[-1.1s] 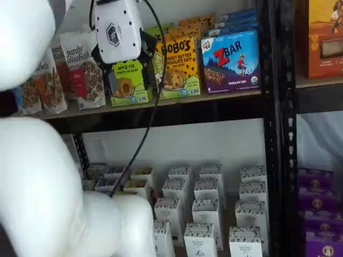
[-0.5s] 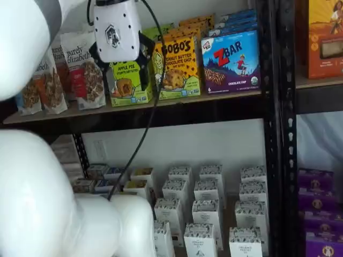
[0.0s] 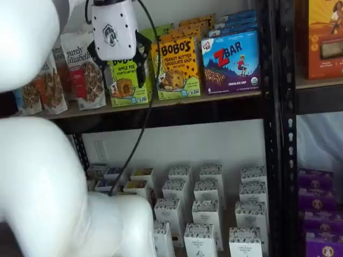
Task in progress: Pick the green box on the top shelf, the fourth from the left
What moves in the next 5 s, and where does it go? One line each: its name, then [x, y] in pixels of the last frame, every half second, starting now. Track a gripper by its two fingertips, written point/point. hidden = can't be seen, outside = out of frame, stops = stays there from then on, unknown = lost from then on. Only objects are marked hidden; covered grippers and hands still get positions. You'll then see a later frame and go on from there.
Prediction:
white robot gripper with black fingers: [106, 91]/[140, 88] [105, 81]/[138, 78] [102, 75]/[135, 73] [102, 72]/[133, 70] [102, 70]/[132, 68] [103, 68]/[133, 66] [103, 68]/[133, 66] [100, 67]/[129, 64] [97, 65]/[126, 62] [97, 63]/[126, 60] [97, 60]/[126, 58]

